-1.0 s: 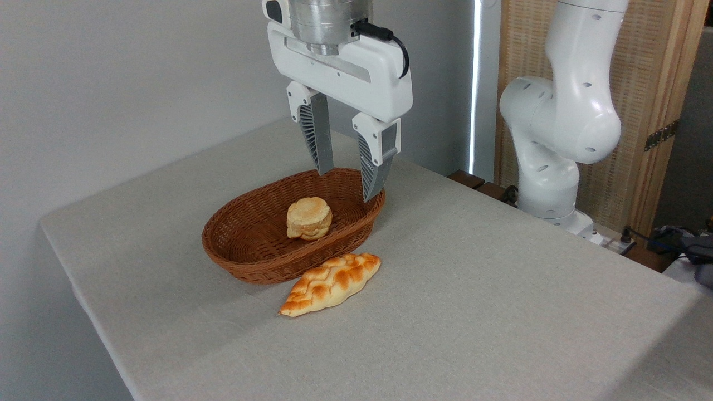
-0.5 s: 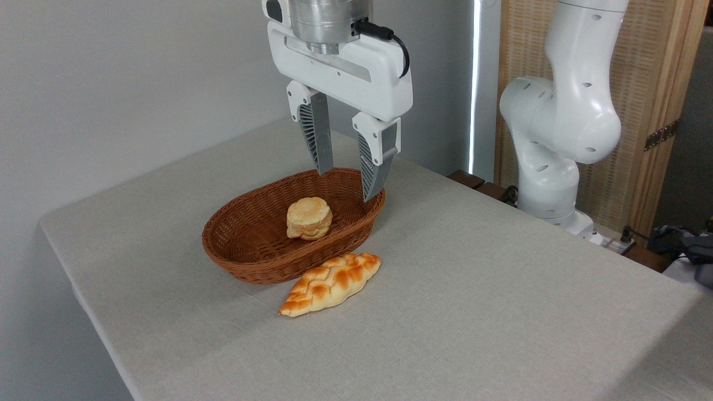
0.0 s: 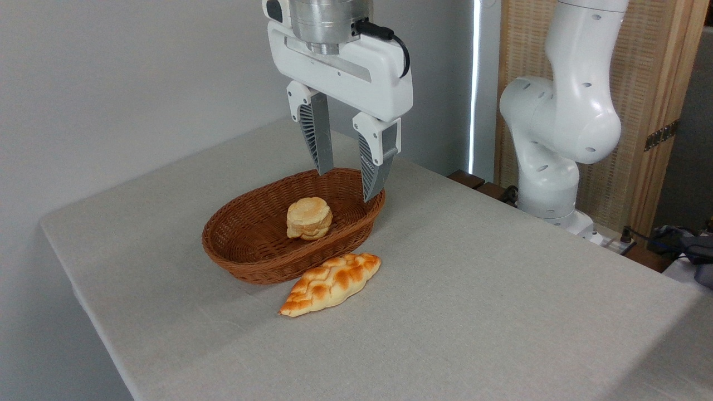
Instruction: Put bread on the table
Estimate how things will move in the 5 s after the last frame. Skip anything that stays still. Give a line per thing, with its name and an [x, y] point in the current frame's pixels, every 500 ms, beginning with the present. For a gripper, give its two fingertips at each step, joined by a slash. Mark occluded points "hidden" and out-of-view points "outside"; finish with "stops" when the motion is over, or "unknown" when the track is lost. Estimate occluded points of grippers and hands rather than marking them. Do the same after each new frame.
robot gripper: [322, 175]/[367, 202] [322, 175]/[367, 202] [322, 175]/[367, 202] [322, 175]/[367, 202] [312, 180]/[355, 203] [300, 186]/[341, 204] [291, 193]/[329, 207] [291, 206]/[326, 217] [294, 211]/[324, 220] [299, 211]/[323, 220] [304, 212]/[322, 220]

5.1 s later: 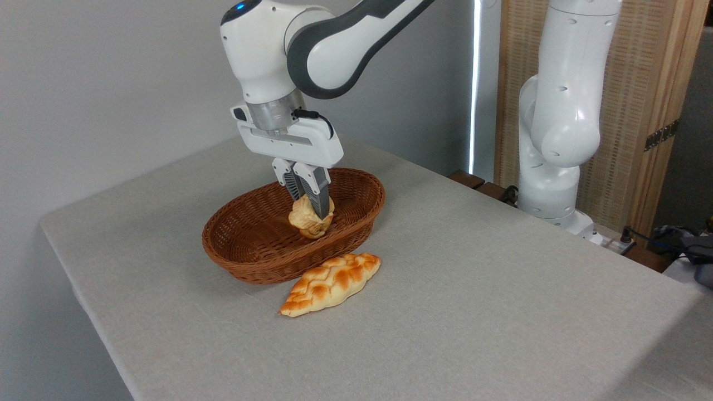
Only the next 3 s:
round golden bread roll: [311, 216] [309, 202] [328, 193] [346, 204] [370, 234] [421, 277] [471, 321]
robot gripper: [305, 212]/[322, 219] [304, 198]/[321, 207] [322, 188]/[341, 199] [336, 192]/[360, 204] [331, 194]/[360, 207] [316, 193]/[352, 209] [301, 192]/[343, 212]

